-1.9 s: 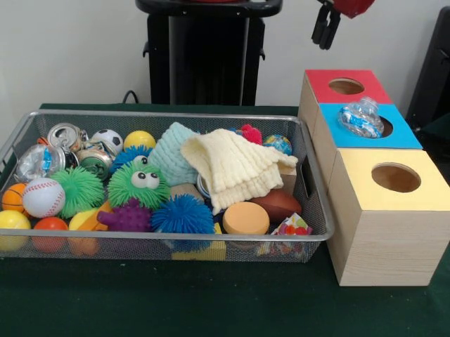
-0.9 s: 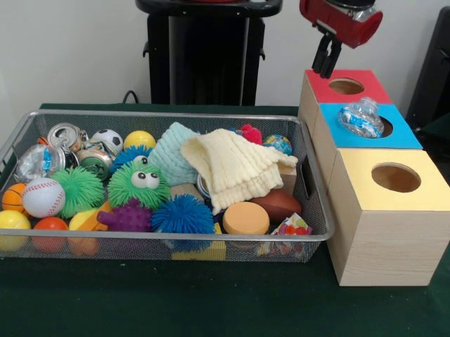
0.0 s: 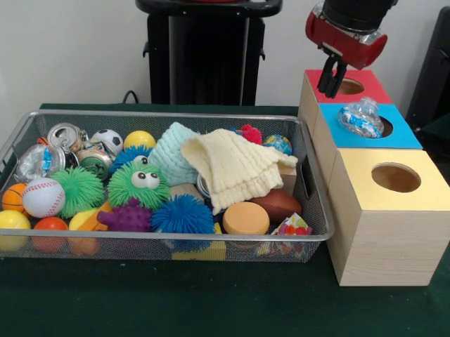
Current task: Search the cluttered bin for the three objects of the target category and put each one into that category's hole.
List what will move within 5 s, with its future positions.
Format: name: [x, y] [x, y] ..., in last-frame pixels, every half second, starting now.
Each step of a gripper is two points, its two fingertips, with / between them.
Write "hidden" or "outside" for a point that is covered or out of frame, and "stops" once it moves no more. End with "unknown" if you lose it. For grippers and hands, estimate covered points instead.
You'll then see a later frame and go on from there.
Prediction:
gripper: [320, 90]/[320, 90] [344, 55]/[344, 55] [330, 70]/[330, 70] [321, 82]/[321, 82] [416, 50]/[416, 50] outside [435, 35]/[435, 35] [435, 37]/[435, 37] [406, 46]/[406, 46] [367, 53]/[367, 53] [357, 70]/[357, 70]

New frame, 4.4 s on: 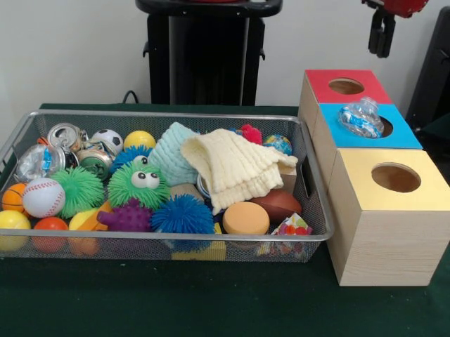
crushed clear plastic bottle with blue label: [361, 119] [361, 119] [361, 119] [363, 119] [371, 122] hidden hidden hidden hidden hidden hidden
gripper: [371, 52]/[371, 52] [359, 65]/[359, 65] [348, 89]/[348, 89] [344, 105]/[344, 105] [350, 118]/[350, 118] [347, 137]/[347, 137] [335, 102]/[335, 102] [333, 35]/[333, 35] [291, 80]/[291, 80] [225, 141]/[225, 141] [235, 149]/[235, 149]

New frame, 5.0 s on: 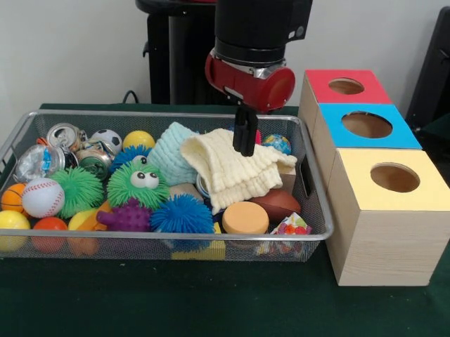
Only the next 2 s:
gripper: [235, 149]/[235, 149] [248, 152]/[248, 152] [250, 158]/[250, 158] [249, 167]/[226, 155] [252, 166]/[227, 156]

